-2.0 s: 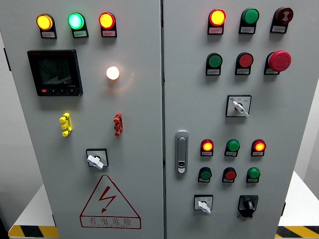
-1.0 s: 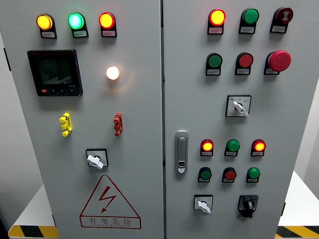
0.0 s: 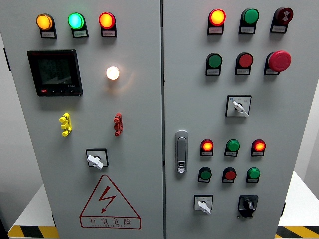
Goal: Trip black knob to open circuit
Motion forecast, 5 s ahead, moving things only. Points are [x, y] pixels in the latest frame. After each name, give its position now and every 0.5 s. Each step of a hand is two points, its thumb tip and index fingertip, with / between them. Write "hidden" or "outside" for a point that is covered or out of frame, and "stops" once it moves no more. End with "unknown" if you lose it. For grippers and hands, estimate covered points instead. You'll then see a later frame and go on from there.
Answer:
right robot hand: outside outside outside outside outside [253, 238]/[254, 235] [255, 238]/[256, 227] [259, 237]/[259, 218] [258, 234]/[258, 215] [255, 233]/[255, 214] [251, 234]/[253, 216]

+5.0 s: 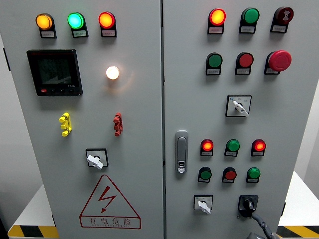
right robot hand: [251, 234]/[253, 216] [247, 232]/[250, 214] [245, 231]/[249, 214] [244, 231]/[248, 214] [243, 231]/[247, 214] [241, 231]/[245, 214] [242, 232]/[244, 215] [245, 232]/[247, 216] [251, 233]/[252, 216] [256, 235]/[256, 219] [259, 238]/[259, 229]

